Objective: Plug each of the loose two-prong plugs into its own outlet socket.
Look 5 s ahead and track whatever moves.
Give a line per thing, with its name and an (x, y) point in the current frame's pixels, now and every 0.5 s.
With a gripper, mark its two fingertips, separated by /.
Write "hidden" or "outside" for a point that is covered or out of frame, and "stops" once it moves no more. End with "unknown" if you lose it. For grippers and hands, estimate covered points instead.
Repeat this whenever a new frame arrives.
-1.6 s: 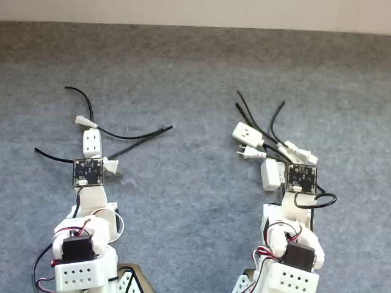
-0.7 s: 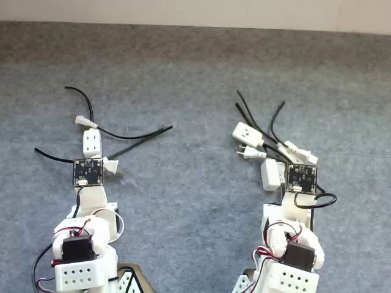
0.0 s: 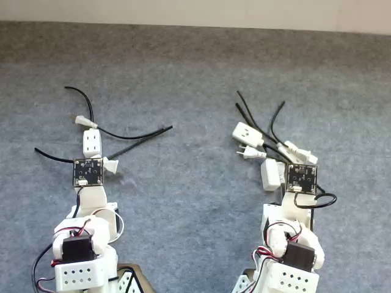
white outlet socket with black cord: (248, 134) (248, 134) (248, 134) (248, 134) (248, 134) (248, 134) (248, 134) (248, 134) (248, 134) (247, 134) (239, 134)
white two-prong plug with black cord: (252, 153) (252, 153) (252, 153) (252, 153) (252, 153) (252, 153) (252, 153) (252, 153) (252, 153) (250, 153) (243, 153)
right gripper: (287, 185)/(293, 186) (287, 185)/(293, 186) (287, 185)/(293, 186) (287, 185)/(293, 186) (287, 185)/(293, 186) (286, 185)/(292, 186) (282, 184)/(288, 185) (279, 179)/(285, 180) (278, 162)/(287, 162) (271, 155)/(283, 154) (258, 158)/(269, 156)

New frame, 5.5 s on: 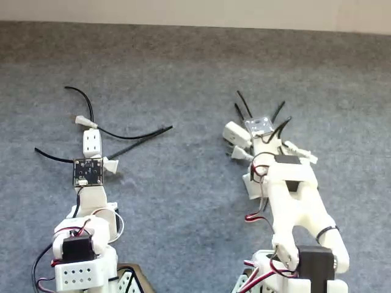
white outlet socket with black cord: (237, 135) hidden hidden hidden (195, 140) stops
white two-prong plug with black cord: (241, 154) (214, 163) (186, 173) (176, 177) stops
right gripper: (257, 159)/(266, 157) (231, 161)/(240, 158) (205, 163)/(213, 159) (206, 164)/(214, 161) (226, 166)/(234, 163) (233, 158)/(242, 155) (206, 156)/(214, 152) (227, 161)/(235, 157) (214, 161)/(222, 157) (210, 163)/(218, 159) (239, 165)/(247, 162)

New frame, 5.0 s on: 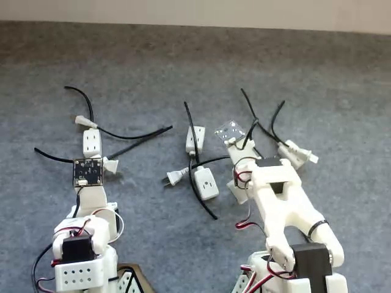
left gripper: (93, 181)/(99, 181) (93, 181)/(99, 181) (93, 181)/(99, 181) (93, 181)/(99, 181) (93, 181)/(99, 181) (93, 181)/(99, 181) (95, 181)/(101, 181) (99, 177)/(106, 177) (114, 158)/(120, 159) (128, 140)/(135, 141) (148, 130)/(155, 132)
right gripper: (239, 165)/(247, 162) (214, 158)/(222, 155) (214, 162)/(222, 159) (227, 139)/(235, 136) (240, 116)/(248, 114) (253, 92)/(261, 91) (269, 59)/(277, 57) (280, 33)/(288, 31) (273, 38)/(281, 36) (266, 43)/(273, 41) (260, 46)/(268, 45)

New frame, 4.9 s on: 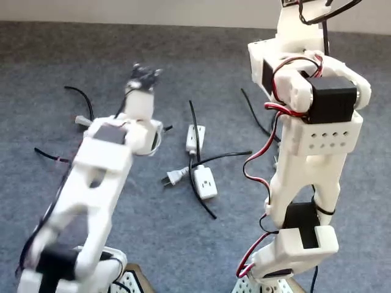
white outlet socket with black cord: (205, 183) (205, 183) (211, 186) (214, 184) (216, 182) hidden hidden hidden hidden hidden (208, 185)
white two-prong plug with black cord: (177, 176) (177, 176) (185, 178) hidden hidden hidden hidden hidden hidden hidden hidden
left gripper: (140, 125)/(147, 127) (178, 148)/(186, 151) (188, 157)/(198, 161) (194, 160)/(203, 165) (199, 163)/(209, 168) (204, 167)/(213, 172) (209, 170)/(218, 176) (214, 173)/(222, 180) (215, 173)/(223, 180) (214, 173)/(220, 177) (209, 165)/(213, 169)

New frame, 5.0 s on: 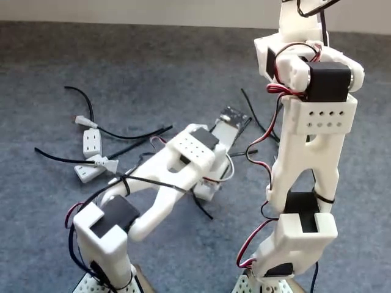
white outlet socket with black cord: (208, 185) (202, 181) (196, 179) (189, 180) (191, 185) (202, 194) (210, 198) (219, 201) (222, 203) (233, 206) (243, 209)
left gripper: (209, 165)/(213, 169) (203, 162)/(207, 166) (196, 164)/(201, 170) (188, 171)/(196, 183) (189, 178)/(200, 193) (201, 187)/(212, 201) (212, 194)/(223, 209) (224, 198)/(234, 216) (221, 176)/(231, 193) (226, 179)/(235, 195) (230, 181)/(239, 197)

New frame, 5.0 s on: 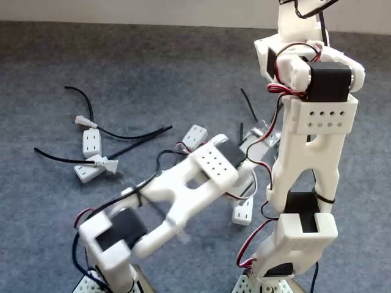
white outlet socket with black cord: (243, 209) (243, 209) (243, 209) (232, 202) (217, 188) (200, 173) (189, 183) (189, 183) (189, 183) (192, 184) (193, 184)
left gripper: (230, 181)/(239, 197) (224, 184)/(240, 190) (228, 187)/(243, 195) (227, 184)/(240, 198) (216, 172)/(228, 187) (202, 157)/(214, 172) (206, 182)/(219, 198) (153, 142)/(167, 156) (151, 160)/(164, 175) (161, 171)/(173, 186) (161, 171)/(173, 186)
right gripper: (265, 45)/(272, 43) (287, 37)/(294, 35) (298, 37)/(305, 35) (298, 37)/(305, 35) (298, 37)/(305, 35) (298, 37)/(305, 35) (304, 34)/(312, 32) (315, 36)/(323, 34) (312, 38)/(320, 36) stops

